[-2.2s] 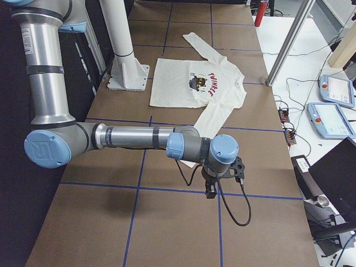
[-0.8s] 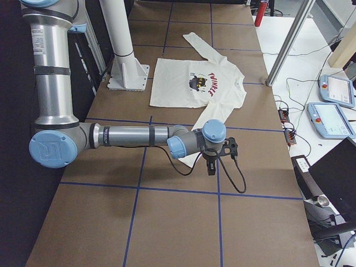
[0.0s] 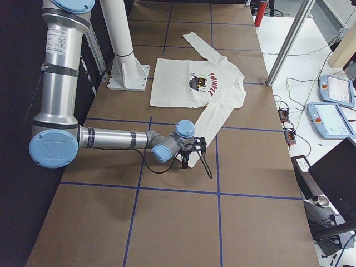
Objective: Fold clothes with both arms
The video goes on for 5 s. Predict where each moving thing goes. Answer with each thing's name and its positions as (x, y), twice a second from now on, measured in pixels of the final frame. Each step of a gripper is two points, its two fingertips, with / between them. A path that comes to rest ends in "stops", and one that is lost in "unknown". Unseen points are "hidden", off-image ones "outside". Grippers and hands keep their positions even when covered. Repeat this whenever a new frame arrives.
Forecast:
cream long-sleeve shirt: (201, 91) (201, 91) (202, 90) (202, 90) (202, 88) (201, 84) (200, 82) stops
robot's left gripper: outside/(209, 1) outside/(209, 1) outside/(209, 1) outside/(209, 1) outside/(209, 1) outside/(209, 2) outside/(209, 3) outside/(209, 3) outside/(210, 5) (211, 13)/(211, 17) (200, 22)/(202, 26)
robot's right gripper: (185, 151)/(185, 166) (184, 153)/(184, 166) (184, 157)/(184, 160) (189, 148)/(189, 148) (211, 112)/(211, 112) (232, 67)/(232, 67) (224, 45)/(225, 46) (211, 44)/(213, 48) (209, 40)/(211, 51) (213, 52)/(213, 62) (218, 79)/(219, 89)

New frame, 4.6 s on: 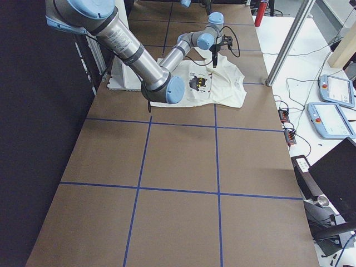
robot's left gripper: (209, 15)/(209, 19) (198, 25)/(200, 29) (191, 32)/(194, 37) (189, 33)/(192, 38) (189, 34)/(192, 38) (191, 36)/(191, 37) (191, 38)/(191, 38) (202, 42)/(202, 42) (213, 45)/(213, 45) (217, 73)/(218, 73) (211, 80)/(215, 83)
robot's right gripper: (214, 56)/(214, 66) (218, 84)/(220, 95) (216, 98)/(218, 110) (215, 99)/(217, 111) (215, 98)/(216, 110) (215, 97)/(216, 110) (214, 99)/(215, 112) (207, 113)/(209, 126) (204, 121)/(205, 134) (204, 121)/(206, 134) (206, 118)/(207, 131)

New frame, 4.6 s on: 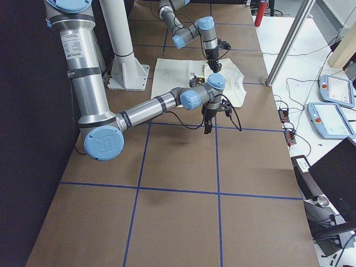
robot's left gripper: (216, 78)/(217, 79) (210, 78)/(214, 82) (203, 63)/(205, 69) (193, 46)/(193, 51) (191, 44)/(190, 49) (191, 44)/(190, 49) (191, 44)/(190, 49) (192, 44)/(190, 49) (192, 44)/(190, 49) (191, 45)/(190, 50) (178, 50)/(179, 56)
robot's right gripper: (205, 120)/(206, 133) (206, 117)/(207, 130) (199, 105)/(198, 117) (175, 93)/(172, 104) (161, 93)/(158, 104) (158, 96)/(155, 106) (157, 100)/(154, 110) (155, 103)/(153, 110) (154, 105)/(152, 108) (154, 103)/(153, 103) (156, 100)/(156, 101)

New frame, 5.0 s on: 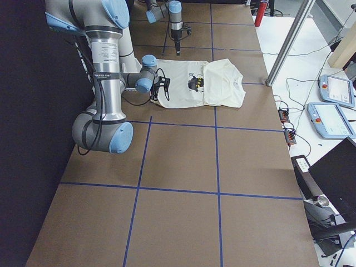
cream long-sleeve shirt: (198, 84) (198, 84) (198, 84) (198, 83) (197, 83) (197, 82) (192, 80) (187, 77) (190, 78) (194, 78) (198, 78)
robot's left gripper: (177, 50)/(178, 56) (162, 57)/(164, 62) (158, 57)/(161, 62) (158, 58)/(159, 63) (158, 60)/(159, 62) (158, 59)/(158, 60) (154, 51)/(154, 51) (143, 45)/(143, 45) (151, 42)/(151, 43) (169, 41)/(169, 41) (186, 41)/(186, 41)
robot's right gripper: (156, 100)/(156, 101) (158, 94)/(158, 94) (160, 92)/(159, 93) (161, 91)/(161, 92) (161, 91)/(161, 92) (161, 91)/(161, 91) (156, 84)/(156, 85) (144, 82)/(144, 82) (153, 80)/(153, 80) (180, 81)/(180, 81) (199, 81)/(199, 81)

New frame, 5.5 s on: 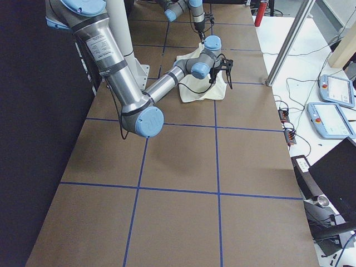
cream long-sleeve shirt: (201, 77) (201, 77) (201, 78) (202, 78) (203, 79) (203, 79) (203, 79) (201, 80) (196, 83) (186, 88) (175, 93)
robot's left gripper: (204, 45)/(204, 45) (210, 48)/(210, 48) (211, 49)/(211, 49) (209, 47)/(212, 51) (209, 44)/(212, 50) (208, 44)/(211, 50) (208, 44)/(211, 50) (207, 45)/(210, 51) (206, 45)/(209, 51) (205, 46)/(208, 52) (202, 49)/(204, 55)
robot's right gripper: (216, 83)/(216, 83) (224, 86)/(224, 86) (222, 87)/(222, 88) (220, 86)/(219, 91) (200, 88)/(197, 99) (189, 96)/(187, 106) (191, 95)/(189, 104) (191, 99)/(191, 99) (183, 101)/(183, 101) (151, 101)/(151, 101) (144, 90)/(142, 96)

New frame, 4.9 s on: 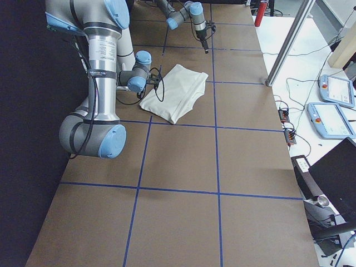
cream long-sleeve shirt: (175, 93) (175, 93) (175, 93) (175, 93) (177, 90) (180, 85) (190, 81) (199, 79) stops
robot's left gripper: (204, 48)/(207, 54) (186, 58)/(190, 64) (177, 63)/(181, 68) (178, 66)/(179, 68) (178, 66)/(178, 66) (194, 60)/(194, 60) (219, 63)/(219, 63) (230, 67)/(230, 67) (229, 56)/(232, 60) (216, 41)/(218, 46) (208, 35)/(210, 40)
robot's right gripper: (142, 94)/(140, 99) (158, 79)/(156, 90) (167, 72)/(165, 85) (169, 71)/(167, 84) (170, 71)/(168, 84) (171, 72)/(168, 85) (173, 74)/(171, 86) (174, 74)/(171, 87) (176, 76)/(173, 88) (177, 75)/(176, 84) (173, 80)/(173, 88)

